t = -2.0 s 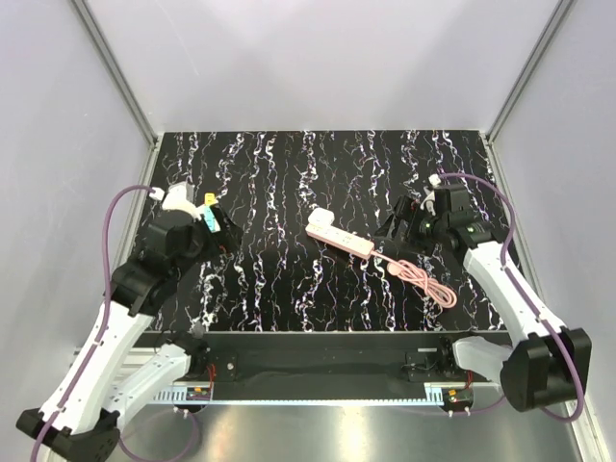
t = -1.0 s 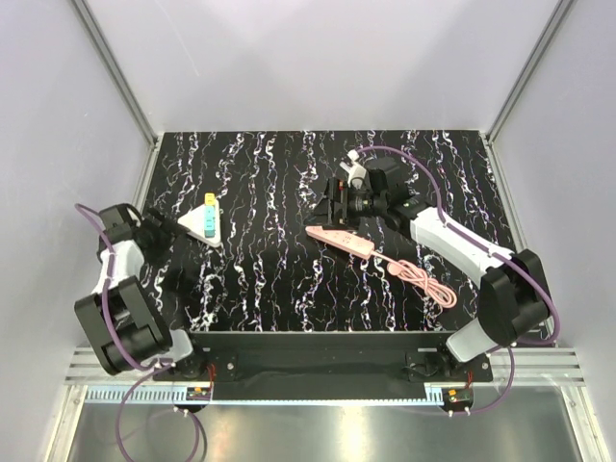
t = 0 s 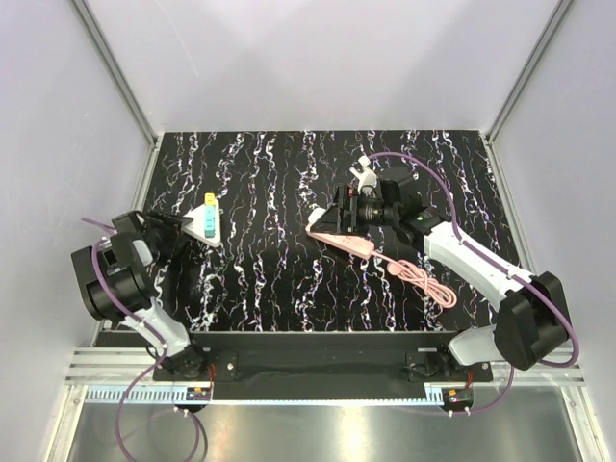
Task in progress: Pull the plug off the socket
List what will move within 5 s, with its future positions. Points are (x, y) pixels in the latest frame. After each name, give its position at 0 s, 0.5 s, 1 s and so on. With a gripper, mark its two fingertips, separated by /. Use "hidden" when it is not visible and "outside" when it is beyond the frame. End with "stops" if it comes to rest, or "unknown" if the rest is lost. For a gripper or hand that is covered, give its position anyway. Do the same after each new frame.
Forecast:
white triangular socket: (203, 224) (208, 220) (223, 226) (248, 244) (252, 251) (248, 250) stops
teal plug: (210, 229) (214, 225) (229, 231) (257, 249) (265, 255) stops
mint green plug: (210, 214) (215, 210) (231, 215) (257, 233) (262, 240) (256, 240) stops
yellow plug: (210, 199) (216, 196) (232, 201) (257, 219) (260, 226) (254, 226) stops
robot's left gripper: (187, 235)/(190, 218) (196, 225)/(197, 214) (210, 226)/(212, 216) (237, 249)/(239, 241) (236, 254)/(240, 246) (232, 254)/(235, 247) stops
robot's right gripper: (312, 229)/(329, 231) (305, 229)/(322, 232) (294, 232)/(314, 236) (301, 239)/(324, 244) (274, 259)/(298, 261) (262, 259)/(284, 258) (257, 260)/(274, 257) (257, 258)/(271, 256) (258, 258)/(270, 257) stops

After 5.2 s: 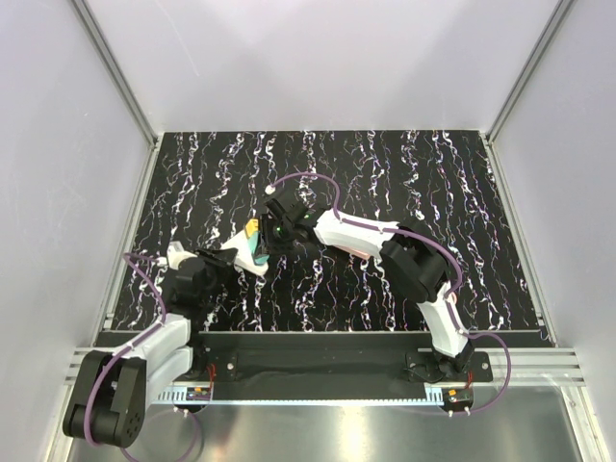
teal plug: (260, 256) (258, 256) (258, 255) (258, 255) (263, 254) (268, 253) (315, 224) (375, 185) (399, 181) (404, 182) (408, 183)
robot's right gripper: (257, 256)/(265, 256) (256, 256)/(264, 256) (255, 255)/(263, 254) (256, 255)/(264, 255) (258, 255)/(265, 255) (263, 249)/(271, 249) (302, 218)/(310, 218) (370, 182)/(377, 185) (395, 178)/(401, 182) (401, 173)/(406, 177) (402, 176)/(411, 184)

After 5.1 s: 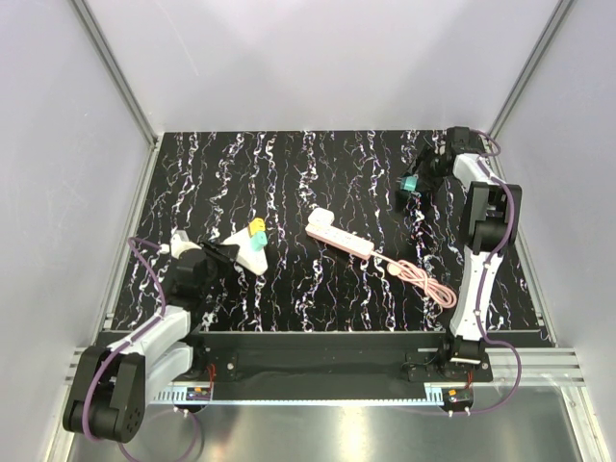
robot's right gripper: (402, 177)/(416, 188) (413, 181)/(432, 193) (380, 185)/(402, 192) (297, 233)/(317, 233) (264, 243)/(284, 242) (259, 242)/(274, 242) (257, 240)/(267, 241) (257, 240)/(265, 242) stops

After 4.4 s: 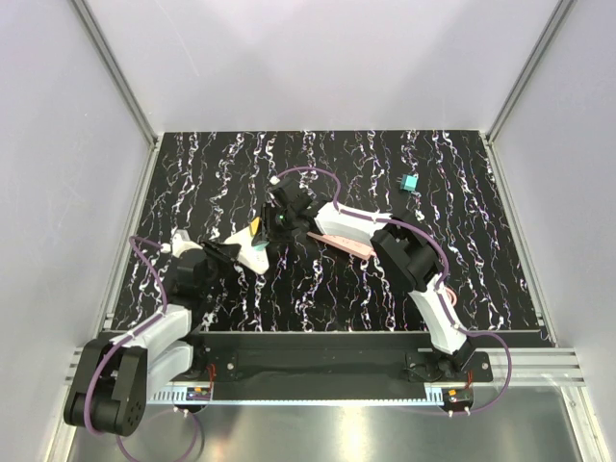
mint green plug: (260, 241) (260, 241) (261, 242) (262, 243) (263, 244) (265, 246) (268, 240) (281, 244) (337, 210) (392, 195) (406, 199)
robot's right gripper: (254, 244)/(262, 245) (255, 244)/(263, 245) (256, 245)/(264, 246) (257, 246)/(265, 247) (258, 247)/(266, 248) (261, 248)/(268, 249) (261, 246)/(269, 247) (273, 244)/(281, 244) (318, 211)/(326, 212) (398, 186)/(405, 190) (400, 199)/(405, 204)

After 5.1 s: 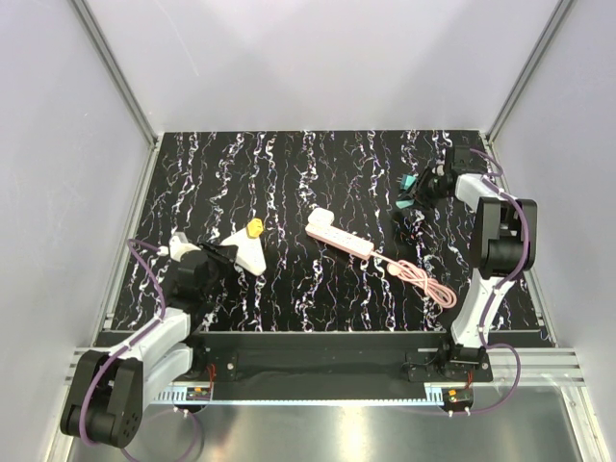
robot's right gripper: (399, 200)/(405, 205) (398, 202)/(404, 207) (399, 202)/(405, 207) (400, 201)/(407, 207) (399, 198)/(414, 209) (406, 199)/(427, 212) (400, 186)/(422, 197) (317, 194)/(338, 198) (264, 225)/(282, 227) (256, 230)/(274, 232) (253, 229)/(269, 230)

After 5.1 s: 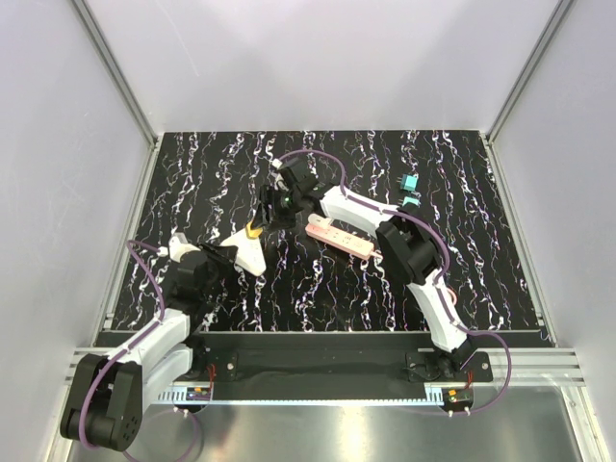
yellow plug: (255, 228) (255, 228) (254, 228) (255, 229) (256, 229) (258, 230) (260, 231) (262, 230) (273, 206) (299, 202) (395, 188)
robot's right gripper: (253, 228)/(268, 230) (252, 229)/(262, 230) (251, 228)/(258, 229) (251, 228)/(258, 229) (254, 228)/(261, 229) (256, 229)/(263, 230) (259, 230)/(266, 231) (261, 229)/(268, 230) (271, 204)/(278, 205) (294, 204)/(301, 205) (397, 184)/(403, 188)

